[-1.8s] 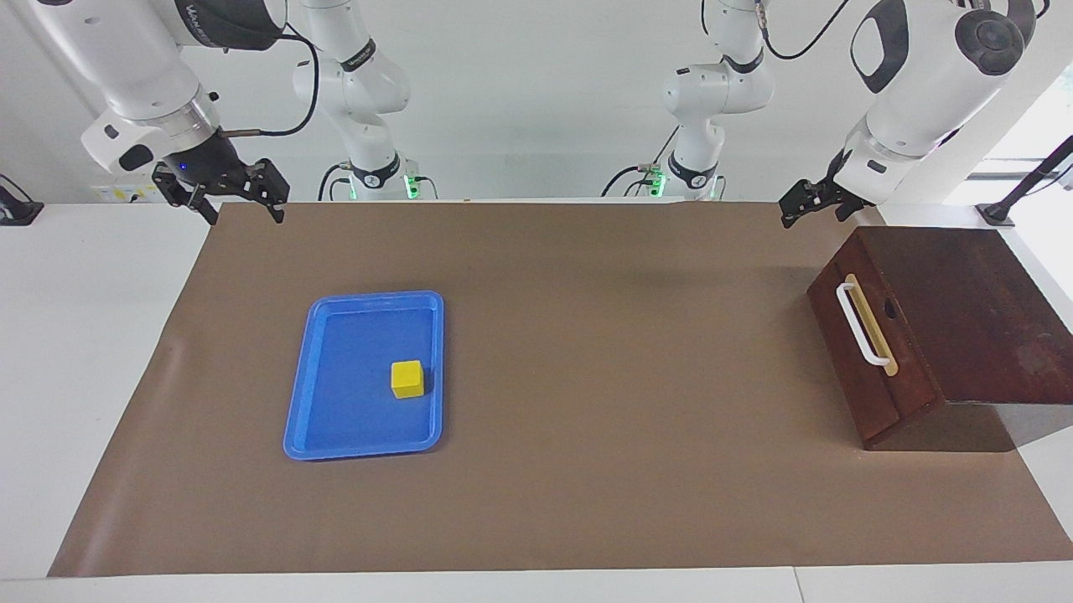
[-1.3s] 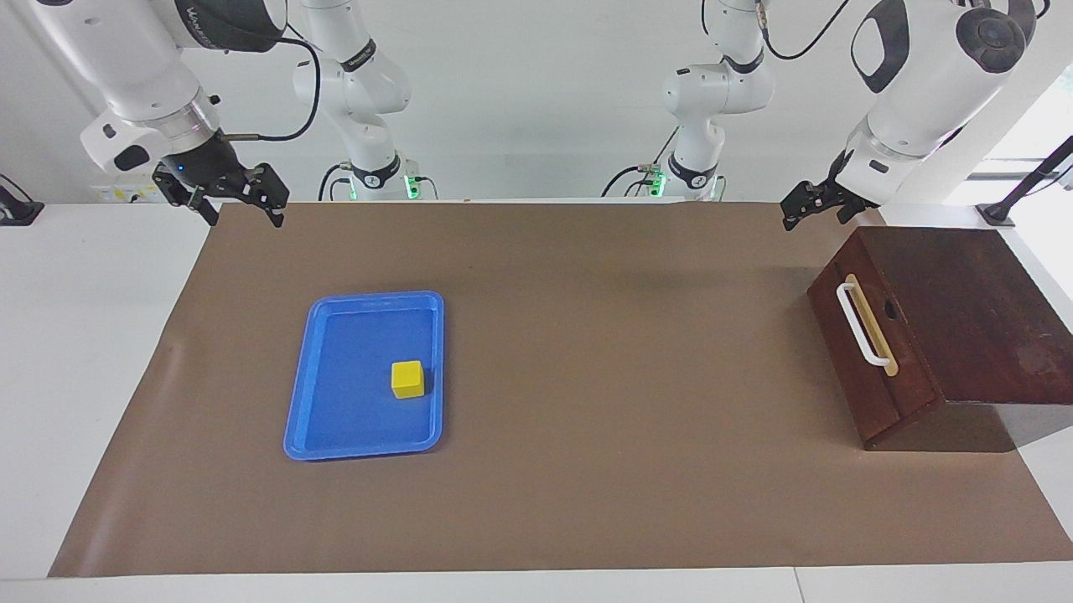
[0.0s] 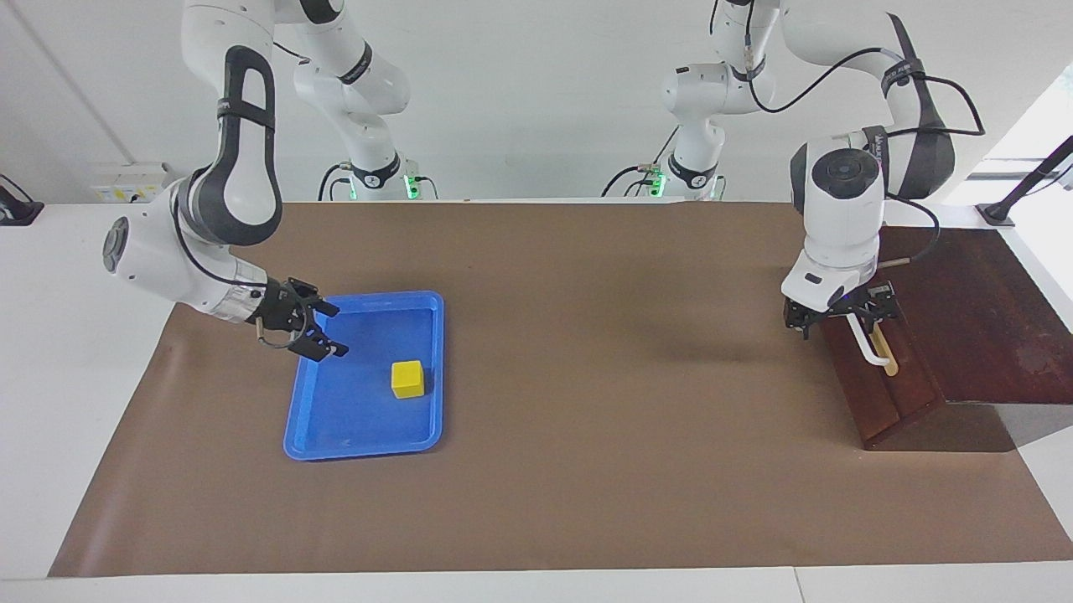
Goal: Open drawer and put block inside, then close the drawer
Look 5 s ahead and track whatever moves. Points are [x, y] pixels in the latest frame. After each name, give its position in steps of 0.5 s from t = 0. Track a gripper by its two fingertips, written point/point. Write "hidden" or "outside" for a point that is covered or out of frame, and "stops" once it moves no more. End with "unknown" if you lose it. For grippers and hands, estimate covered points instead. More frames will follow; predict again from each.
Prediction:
yellow block: [407, 379] [407, 379] [407, 379] [407, 379] [407, 379] [407, 379] [407, 379] [407, 379] [409, 376] [421, 365] [478, 344]
wooden drawer with white handle: [934, 330] [934, 330] [923, 330] [885, 330] [850, 330] stops
robot's left gripper: [811, 337]/[870, 330] [823, 345]/[879, 338] [810, 349]/[864, 341] [744, 352]/[796, 344] [724, 348]/[775, 339] [721, 338]/[772, 327] [700, 334]/[744, 314] [692, 338]/[718, 305] [692, 343]/[704, 305] [666, 339]/[677, 301] [666, 340]/[664, 299]
robot's right gripper: [340, 320]/[348, 357] [365, 342]/[367, 381] [385, 347]/[387, 388] [399, 352]/[400, 392] [397, 356]/[397, 396] [396, 357]/[396, 398] [398, 359]/[398, 396] [398, 360]/[399, 395] [402, 366]/[402, 390] [412, 354]/[414, 379] [506, 321]/[509, 348]

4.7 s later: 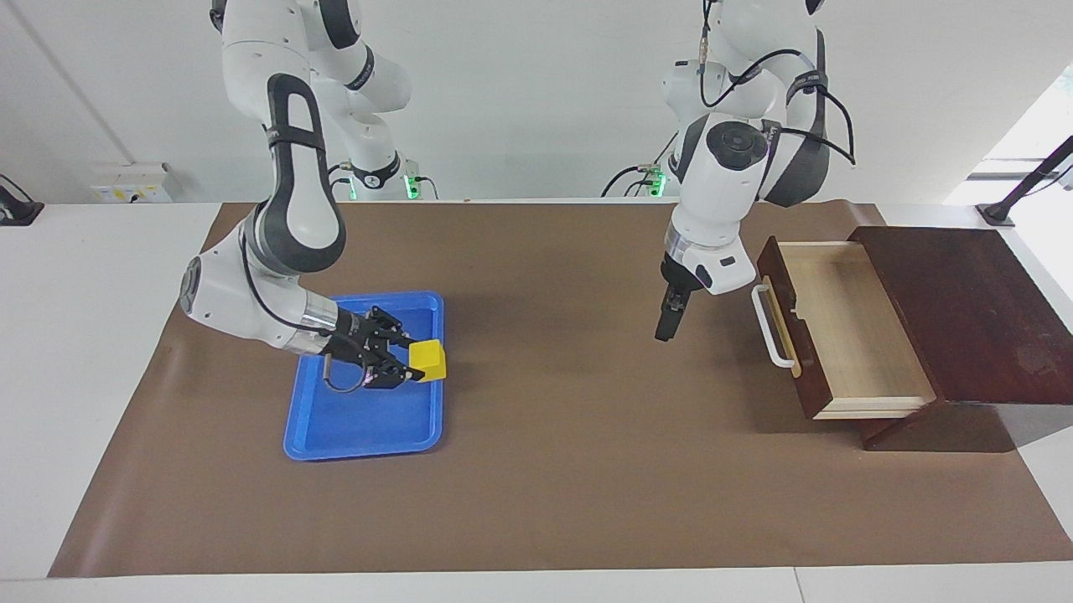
yellow block: [427, 360] [504, 336] [567, 317] [575, 313] [575, 313] [577, 311] [587, 307] [623, 317] [751, 291] [829, 294] [838, 317]
robot's left gripper: [664, 338]/[673, 300] [641, 331]/[639, 290] [596, 328]/[592, 287] [598, 332]/[590, 291] [582, 331]/[575, 298] [582, 330]/[577, 306] [598, 325]/[591, 300] [634, 336]/[626, 310] [721, 315]/[713, 288] [854, 312]/[847, 287] [846, 334]/[842, 311]
robot's right gripper: [436, 342]/[438, 368] [542, 313]/[546, 339] [561, 306]/[567, 331] [564, 304]/[569, 328] [563, 302]/[569, 327] [564, 302]/[570, 327] [578, 297]/[584, 322] [555, 296]/[562, 339] [542, 296]/[548, 340] [430, 297]/[445, 335] [304, 287]/[353, 295]

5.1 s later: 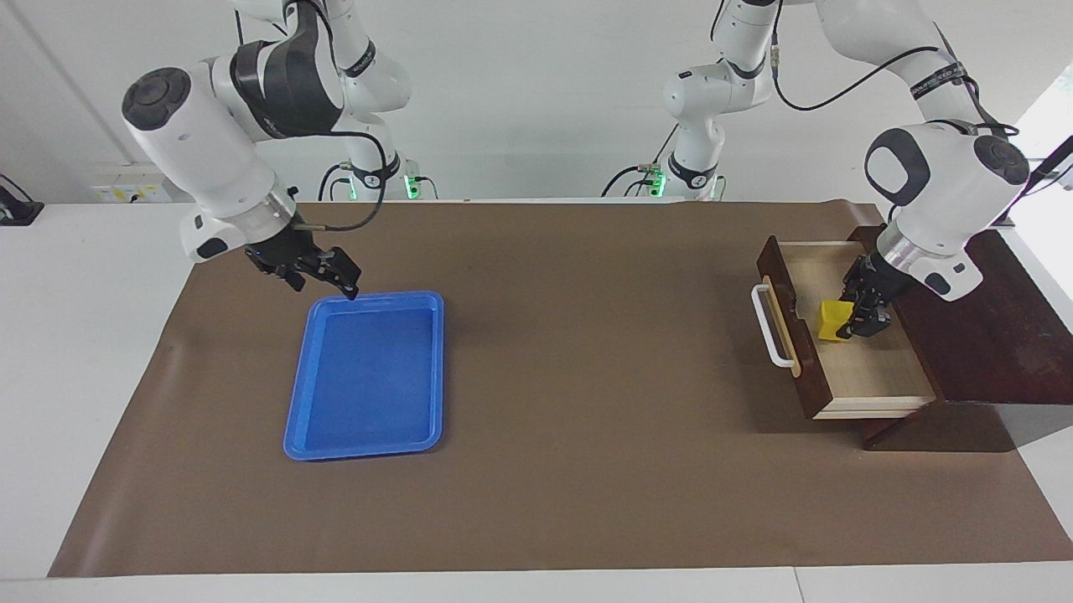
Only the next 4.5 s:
yellow block: [837, 320] [841, 325] [843, 325] [876, 323] hidden hidden hidden hidden hidden hidden
wooden drawer with white handle: [850, 330] [850, 330] [851, 330] [888, 330] [932, 330] stops
robot's left gripper: [845, 335]/[841, 311] [809, 344]/[800, 301] [786, 357]/[775, 315] [843, 360]/[825, 318] [889, 356]/[874, 315] [863, 350]/[866, 311] [802, 276]/[843, 251] [778, 247]/[831, 238] [776, 239]/[829, 230] [778, 236]/[831, 229]
robot's right gripper: [288, 285]/[340, 290] [241, 229]/[301, 226] [240, 222]/[299, 219] [229, 236]/[290, 235] stops

